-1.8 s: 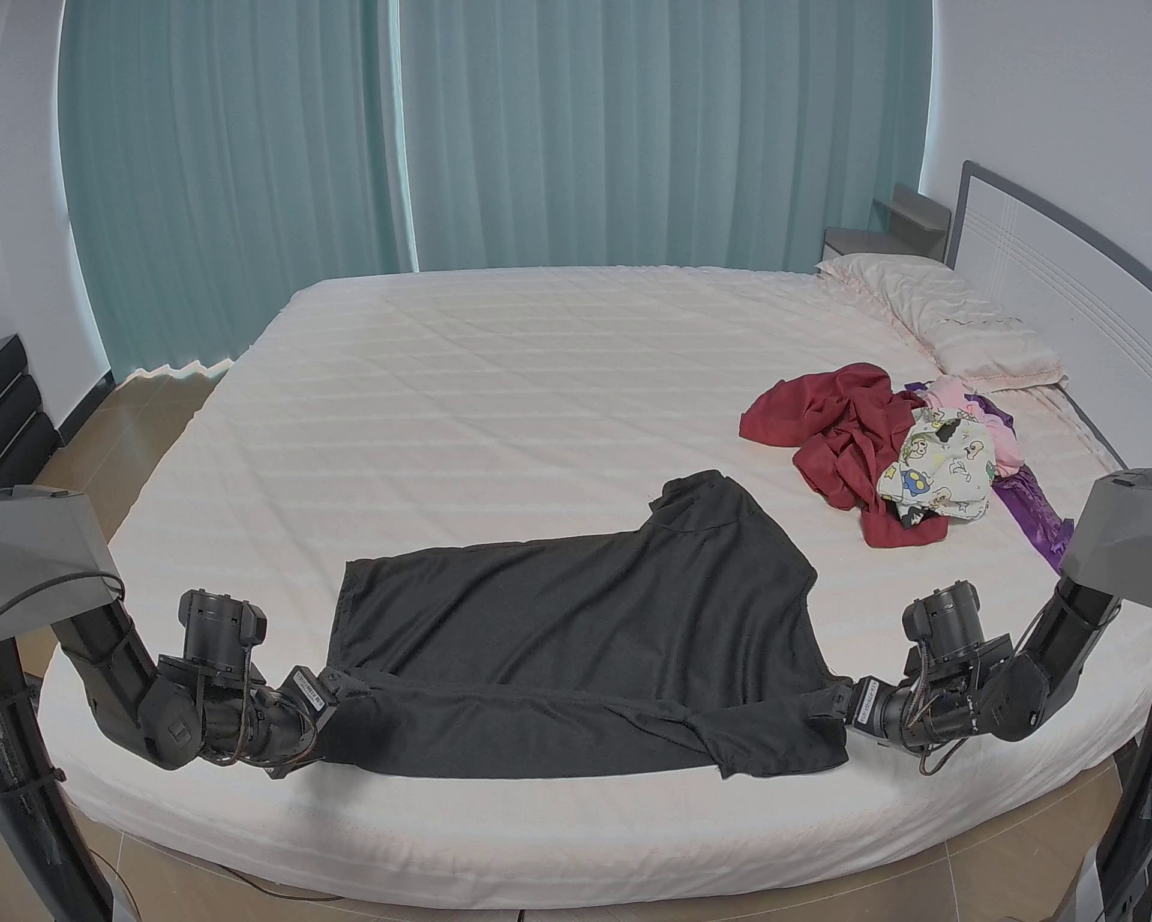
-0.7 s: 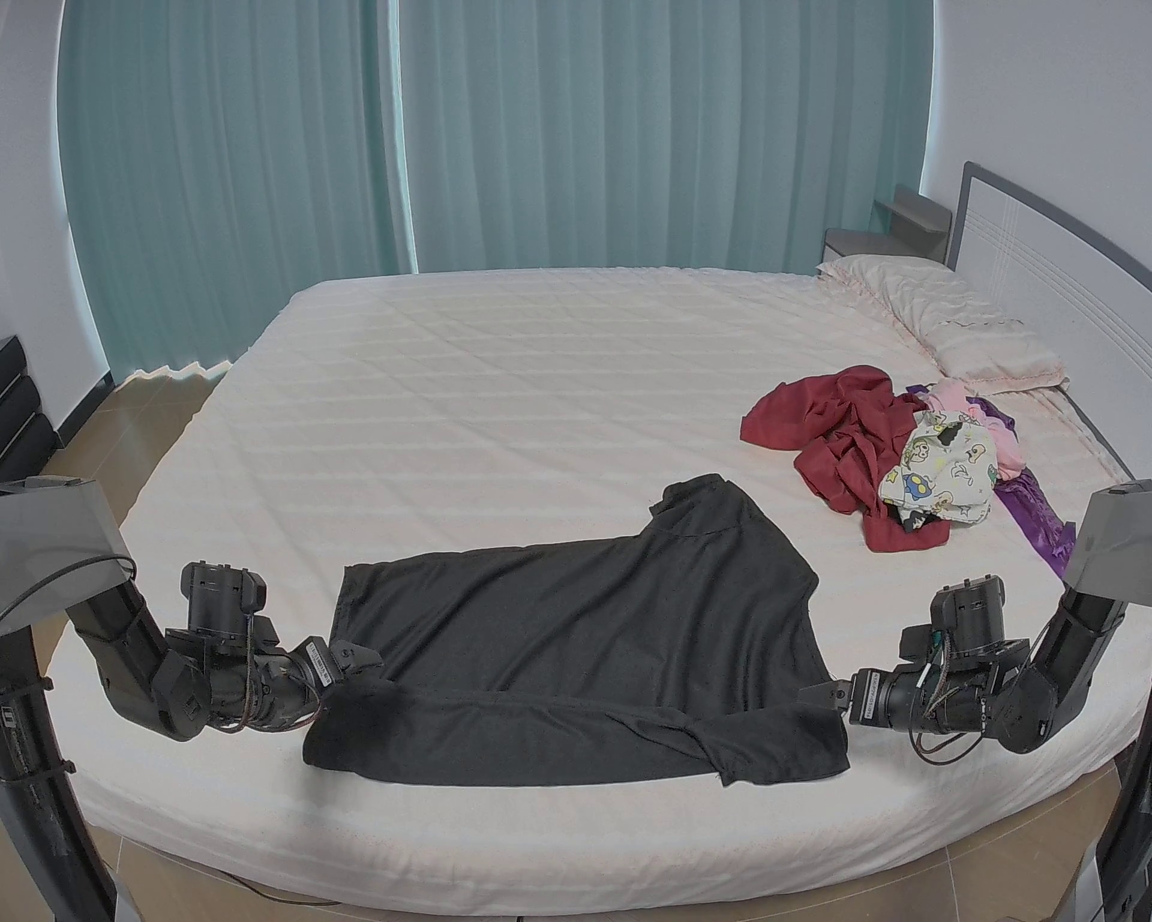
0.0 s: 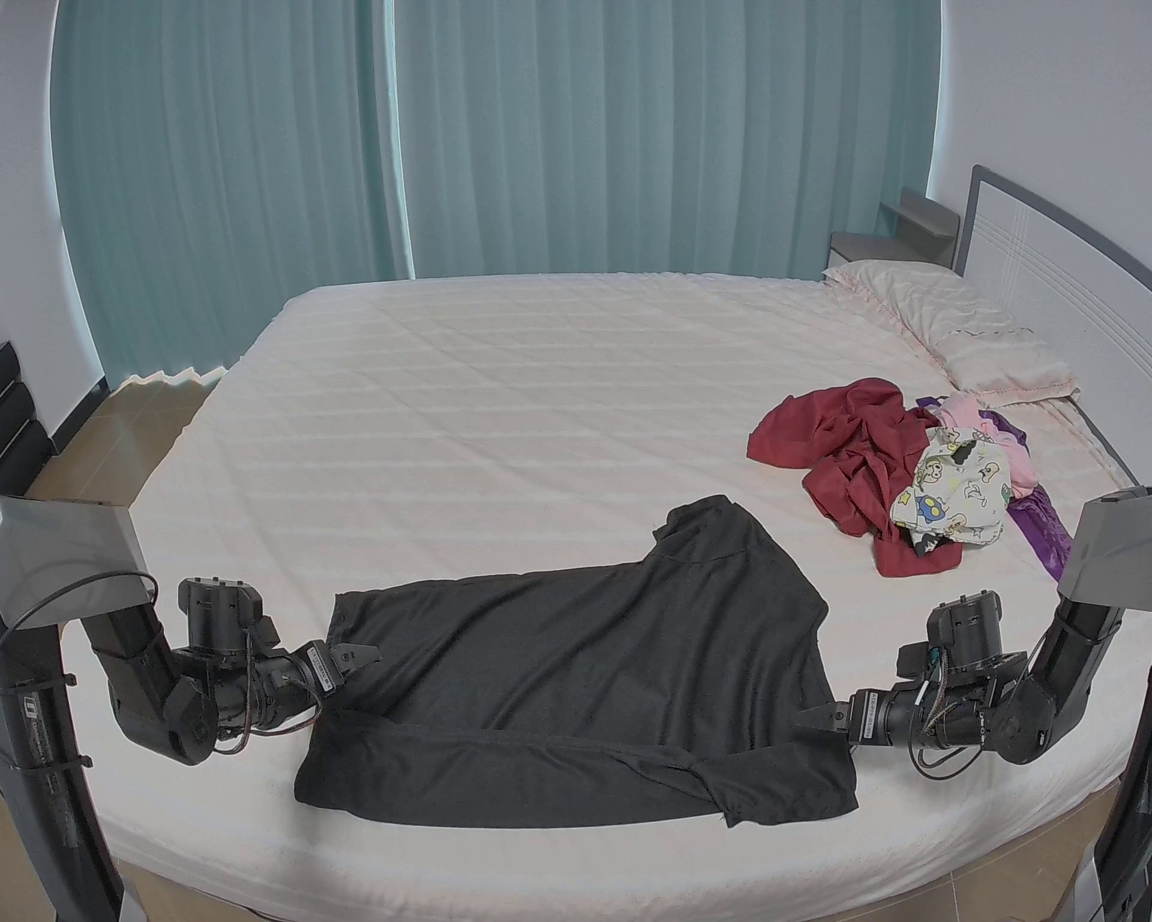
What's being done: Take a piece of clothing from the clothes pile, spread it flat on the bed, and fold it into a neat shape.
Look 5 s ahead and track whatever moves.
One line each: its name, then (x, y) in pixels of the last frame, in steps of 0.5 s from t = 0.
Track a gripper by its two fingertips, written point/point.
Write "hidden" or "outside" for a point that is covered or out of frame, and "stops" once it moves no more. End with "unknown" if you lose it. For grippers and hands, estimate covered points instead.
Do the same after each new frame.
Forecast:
robot's left gripper: (318, 688)/(375, 655) (314, 705)/(373, 681) (341, 707)/(350, 704) (334, 700)/(338, 698) (330, 697)/(334, 696) (323, 698)/(327, 696) (306, 707)/(310, 705) (289, 696)/(293, 694) (296, 700)/(300, 698) (304, 701)/(307, 699) (307, 703)/(311, 701)
robot's right gripper: (801, 716)/(863, 723) (795, 722)/(857, 728) (793, 722)/(854, 728) (789, 708)/(849, 714) (794, 730)/(836, 733) (819, 708)/(822, 709) (831, 698)/(835, 698) (832, 678)/(835, 679) (832, 666)/(835, 667) stops

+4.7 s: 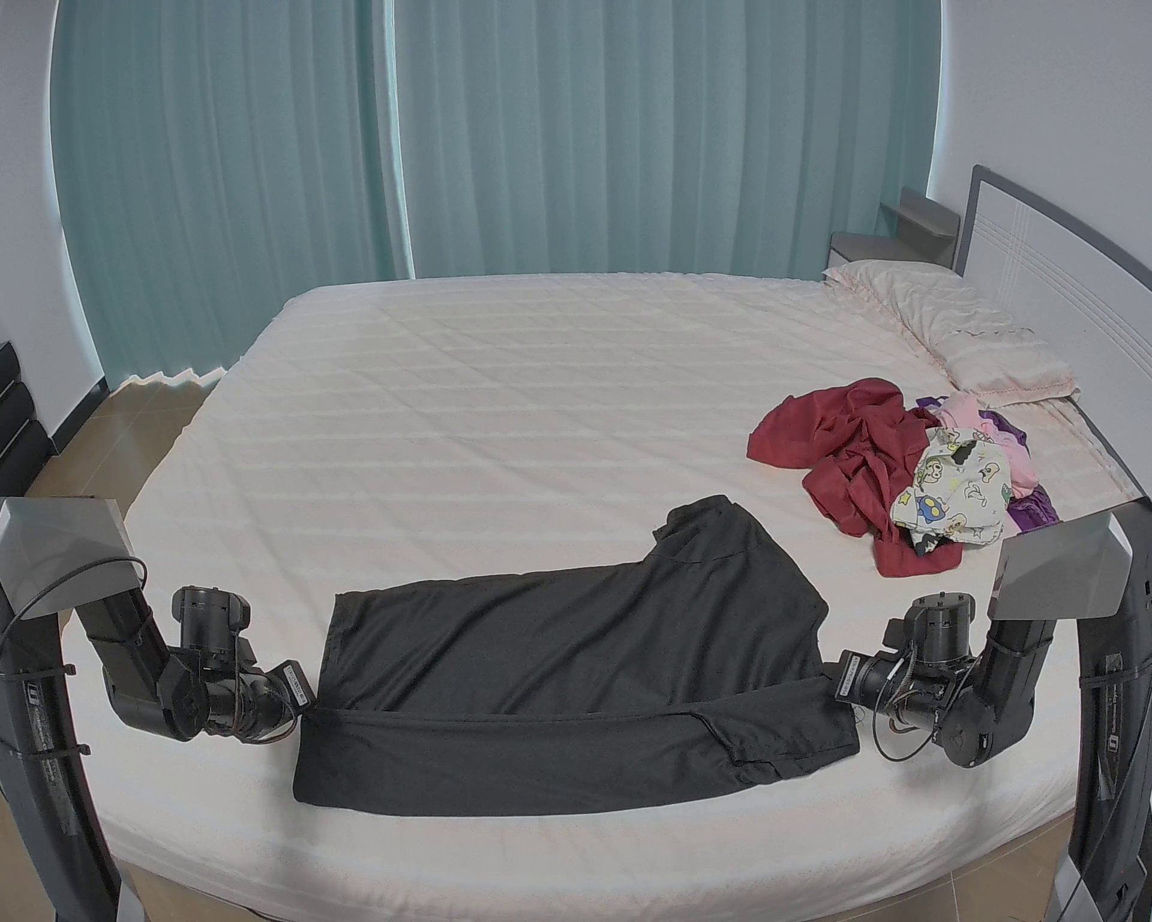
black T-shirt: (599, 679) (599, 679) (599, 679) (599, 686) (599, 701) stops
robot's left gripper: (307, 703)/(310, 701) (308, 705)/(312, 703) (280, 723)/(340, 691) (276, 696)/(330, 656) (275, 694)/(329, 653) (284, 624)/(335, 579) (320, 632)/(373, 601) (346, 611)/(358, 603) (336, 582)/(340, 579) (339, 596)/(342, 593) (342, 607)/(345, 604)
robot's right gripper: (827, 665)/(830, 665) (823, 669)/(827, 670) (797, 662)/(853, 677) (809, 636)/(864, 655) (808, 636)/(863, 654) (806, 638)/(862, 656) (806, 640)/(862, 658) (803, 642)/(859, 660) (784, 601)/(841, 620) (758, 539)/(816, 555) (735, 535)/(793, 546)

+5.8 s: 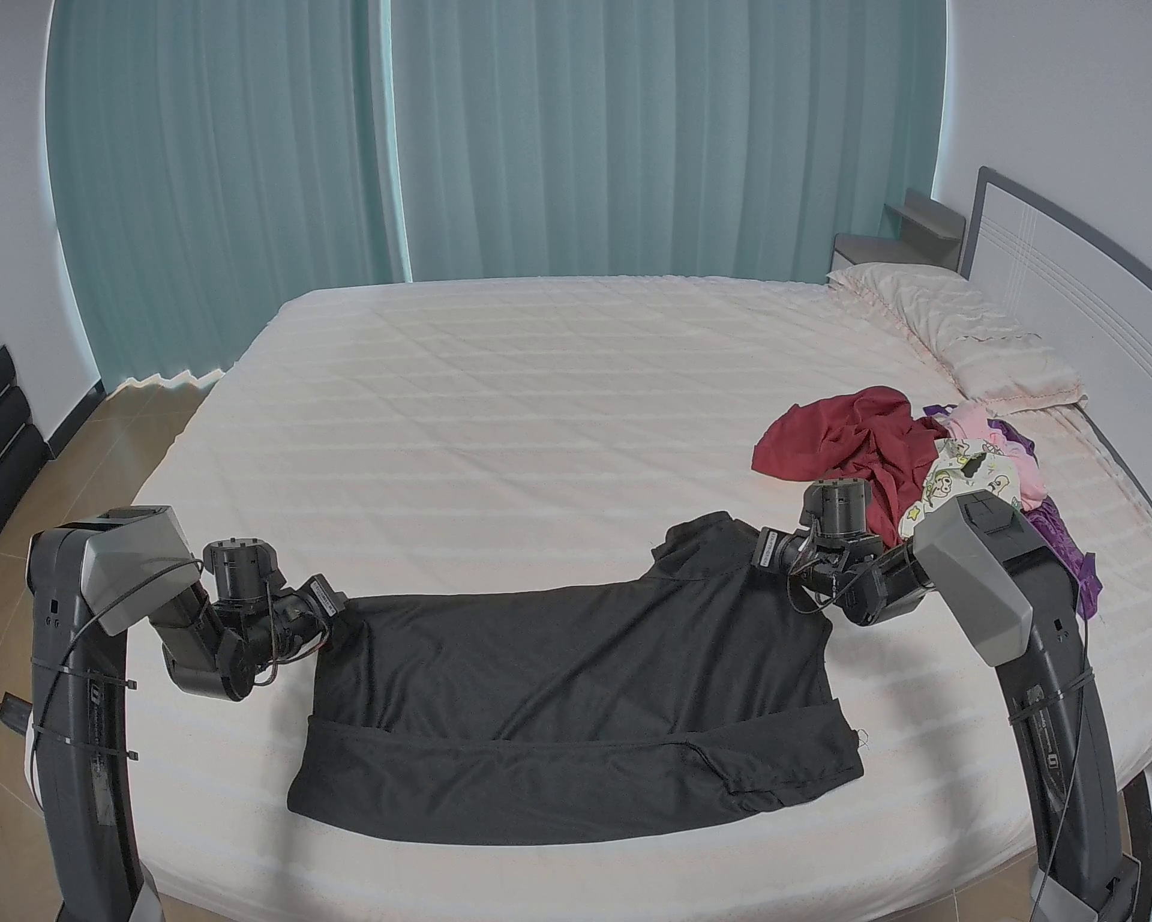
black T-shirt: (596, 699) (595, 694) (592, 689) (589, 686) (590, 688) (587, 686) (584, 685) (581, 696) (578, 710) (578, 716) (579, 695)
robot's left gripper: (340, 601)/(343, 598) (330, 583)/(333, 580) (313, 571)/(316, 568) (306, 571)/(310, 568) (305, 575)/(308, 572) (306, 569)/(309, 566) (287, 566)/(290, 563) (287, 576)/(291, 574) (281, 606)/(285, 604) (280, 631)/(285, 630) (278, 583)/(282, 581)
robot's right gripper: (763, 544)/(766, 545) (780, 535)/(783, 537) (784, 535)/(788, 537) (785, 527)/(788, 529) (795, 532)/(798, 533) (802, 537)/(806, 538) (805, 531)/(809, 533) (810, 543)/(814, 544) (824, 587)/(828, 588) (829, 596)/(833, 597) (815, 538)/(819, 539)

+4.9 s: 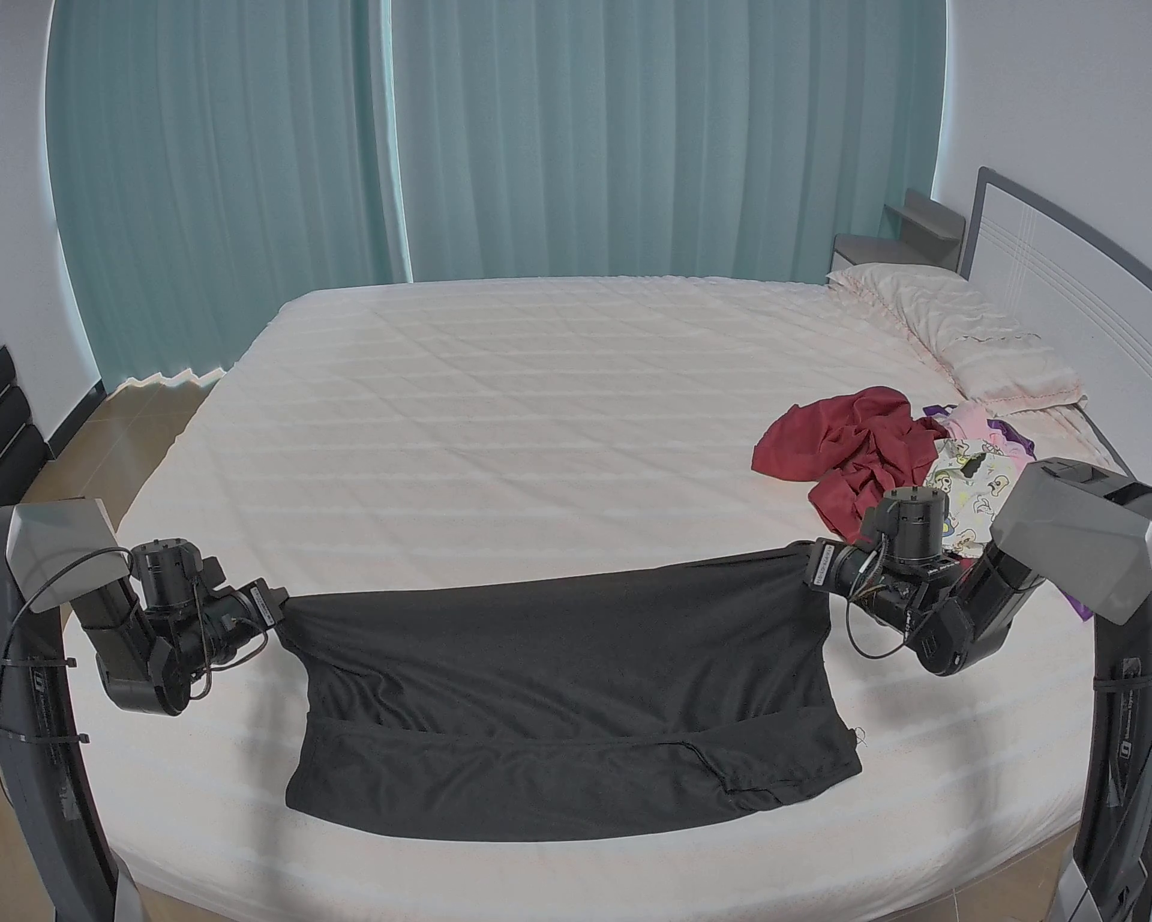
black T-shirt: (580, 697) (578, 688) (581, 689) (580, 716) (584, 734) (587, 736) (587, 736) (586, 730) (585, 713) stops
robot's left gripper: (279, 595)/(283, 592) (280, 574)/(283, 571) (272, 580)/(276, 578) (275, 632)/(279, 630) (279, 670)/(283, 669) (276, 710)/(300, 708) (242, 709)/(291, 688) (279, 667)/(306, 611) (283, 682)/(314, 627) (301, 722)/(347, 673) (299, 725)/(351, 680)
robot's right gripper: (818, 548)/(822, 549) (813, 531)/(817, 532) (824, 528)/(828, 529) (828, 585)/(832, 585) (831, 638)/(835, 638) (824, 679)/(840, 678) (810, 648)/(872, 656) (800, 648)/(848, 681) (800, 653)/(844, 690) stops

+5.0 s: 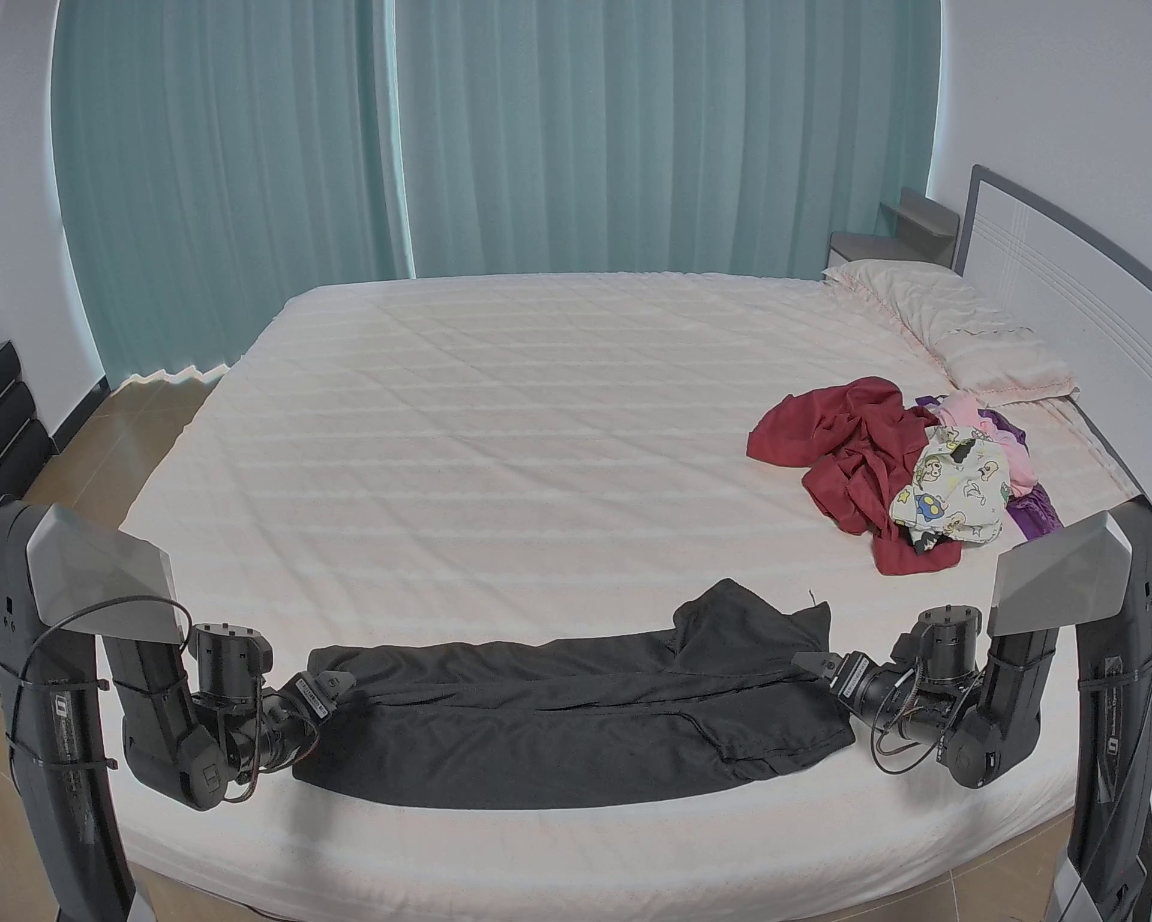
black T-shirt: (585, 708) (585, 708) (584, 708) (579, 705) (572, 701) (572, 701) (569, 697) stops
robot's left gripper: (299, 725)/(351, 680) (299, 712)/(345, 670) (312, 683)/(315, 680) (294, 617)/(296, 614) (285, 586)/(287, 583) (285, 586)/(287, 584) (283, 572)/(286, 570) (279, 552)/(282, 549) (280, 563)/(283, 560) stops
robot's right gripper: (798, 657)/(842, 693) (797, 657)/(842, 692) (797, 657)/(842, 692) (803, 645)/(848, 681) (789, 644)/(836, 681) (798, 656)/(804, 660) (809, 621)/(812, 623) (814, 591)/(817, 594) (771, 619)/(821, 653) (749, 645)/(803, 674) (778, 651)/(781, 653)

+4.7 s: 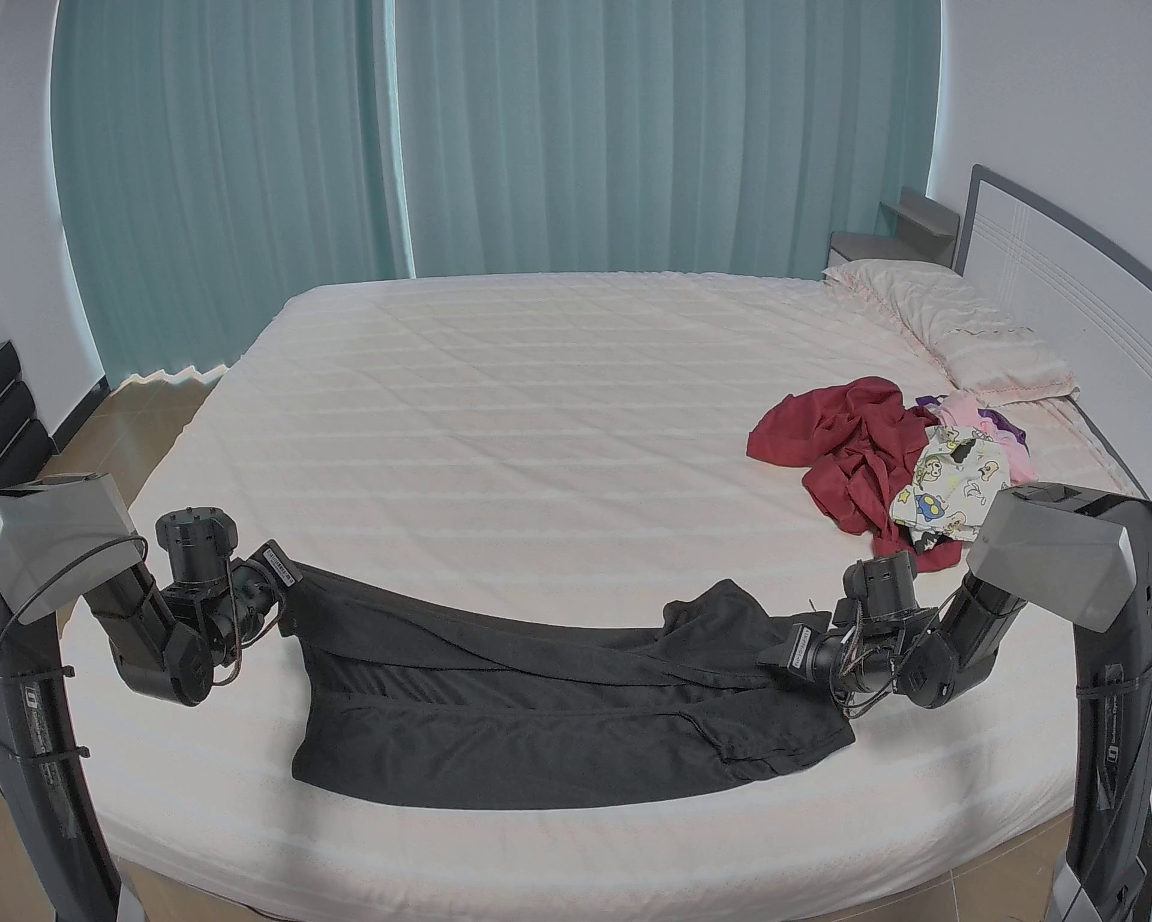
black T-shirt: (565, 693) (565, 691) (565, 654) (567, 668) (569, 686) (571, 694) stops
robot's left gripper: (279, 565)/(282, 563) (276, 559)/(279, 556) (276, 514)/(279, 512) (274, 545)/(277, 543) (280, 574)/(283, 572) (281, 610)/(284, 608) (256, 670)/(317, 650) (265, 659)/(306, 605) (293, 669)/(323, 608) (293, 670)/(324, 610) (299, 675)/(329, 616)
robot's right gripper: (761, 656)/(786, 668) (785, 631)/(788, 632) (814, 528)/(817, 531) (823, 571)/(826, 573) (825, 606)/(828, 608) (826, 647)/(829, 648) (798, 663)/(849, 687) (787, 609)/(841, 638) (751, 628)/(807, 651) (786, 667)/(789, 668) (803, 689)/(806, 690)

